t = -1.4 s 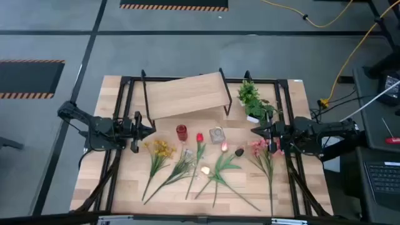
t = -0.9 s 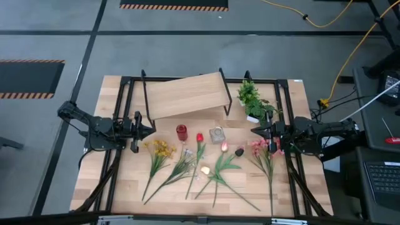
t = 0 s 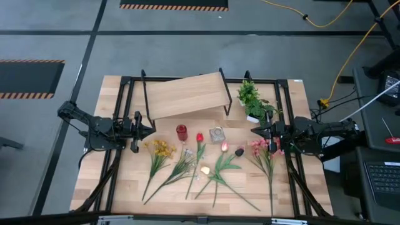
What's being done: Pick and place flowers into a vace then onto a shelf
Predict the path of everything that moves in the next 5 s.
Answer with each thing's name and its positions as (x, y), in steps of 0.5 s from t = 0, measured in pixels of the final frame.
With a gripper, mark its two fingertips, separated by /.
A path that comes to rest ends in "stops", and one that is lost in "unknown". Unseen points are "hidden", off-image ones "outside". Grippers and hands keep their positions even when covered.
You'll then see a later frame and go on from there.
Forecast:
robot's left gripper: (156, 131)/(156, 131) (156, 131)/(156, 131) (156, 131)/(156, 131) (157, 130)/(157, 130) (157, 130)/(157, 130) (156, 129)/(156, 129) (158, 129)/(158, 129) (159, 136)/(159, 136) (160, 133)/(160, 134) (170, 140)/(170, 140) (173, 148)/(173, 148)
robot's right gripper: (251, 131)/(251, 130) (251, 131)/(251, 130) (251, 131)/(251, 130) (251, 131)/(251, 130) (251, 131)/(251, 130) (252, 130)/(252, 129) (250, 131)/(250, 130) (249, 132)/(249, 132) (252, 131)/(252, 131) (246, 138)/(246, 138) (242, 151)/(242, 151)

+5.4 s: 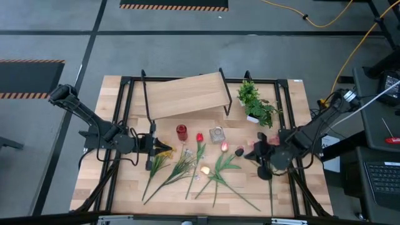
robot's right gripper: (245, 158)/(245, 158) (260, 175)/(260, 175) (268, 178)/(268, 178) (269, 177)/(271, 175) (270, 177)/(276, 173) (270, 177)/(276, 173) (270, 178)/(276, 173) stops

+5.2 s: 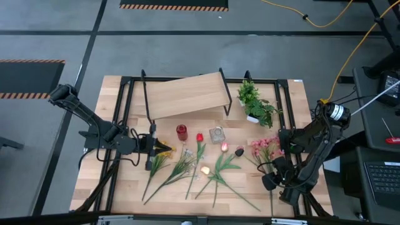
pink flower bunch: (266, 162) (266, 162) (266, 162) (265, 162) (264, 162) (262, 162) (263, 161) (266, 154) (266, 146) (260, 139) (252, 134)
robot's right gripper: (271, 177)/(278, 175) (269, 178)/(276, 175) (268, 179)/(274, 176) (268, 177)/(274, 174) (267, 178)/(273, 175) (270, 177)/(271, 177) (270, 175)/(271, 175) (273, 165)/(273, 165) (276, 156)/(276, 156) (267, 154)/(267, 154) (264, 141)/(264, 141)

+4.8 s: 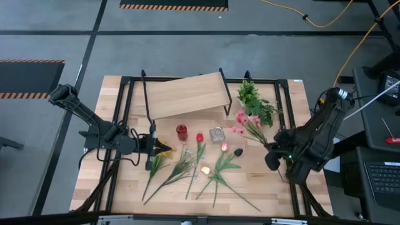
pink flower bunch: (254, 133) (248, 135) (242, 138) (245, 139) (247, 138) (240, 131) (231, 122) (221, 111) (212, 114) (217, 114) (210, 116)
robot's left gripper: (172, 149)/(172, 149) (172, 148)/(172, 148) (172, 144)/(172, 144) (175, 137)/(175, 137) stops
robot's right gripper: (265, 146)/(265, 146) (261, 140)/(261, 139) (254, 149)/(254, 149) (252, 145)/(252, 145) (247, 139)/(247, 138) (239, 134)/(239, 133) (229, 122)/(229, 122) (220, 116)/(220, 116) (215, 120)/(215, 120) (220, 120)/(220, 120) (215, 123)/(215, 123)

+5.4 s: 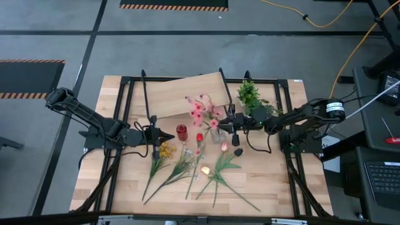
pink flower bunch: (205, 117) (205, 115) (204, 112) stops
robot's left gripper: (175, 137)/(175, 137) (175, 137)/(175, 137) (175, 139)/(175, 139) (175, 142)/(175, 142) (174, 142)/(174, 142) (174, 148)/(174, 148) (172, 160)/(172, 160) (155, 165)/(155, 165) (153, 168)/(155, 170) (150, 170)/(155, 175) (150, 170)/(155, 174)
robot's right gripper: (214, 126)/(214, 124) (215, 128)/(215, 123) (223, 127)/(222, 121) (226, 132)/(226, 131) (226, 139)/(226, 139) (224, 150)/(224, 150) (227, 159)/(227, 159) (230, 165)/(230, 165) (232, 168)/(232, 168) stops

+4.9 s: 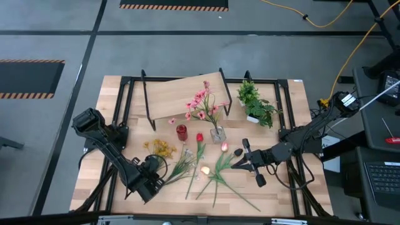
yellow flower bunch: (157, 161) (157, 161) (159, 162) (161, 162) (171, 167) (186, 173) (192, 173) (197, 171) (204, 165) (211, 159) (219, 152)
robot's left gripper: (150, 170)/(155, 174) (148, 171)/(152, 174) (150, 175)/(150, 175) (154, 173)/(155, 173) (166, 173)/(166, 174) (179, 175)/(179, 175) (189, 178)/(189, 179) (195, 171)/(195, 172) (203, 154)/(203, 154) (211, 148)/(211, 148) (217, 152)/(217, 153)
robot's right gripper: (232, 168)/(232, 168) (232, 168)/(232, 168) (232, 168)/(232, 168) (232, 168)/(232, 168) (232, 170)/(232, 169) (232, 170)/(232, 169) (232, 170)/(232, 169) (232, 169)/(232, 168) (222, 162)/(221, 157) (218, 152)/(217, 144) (218, 157)/(216, 149)

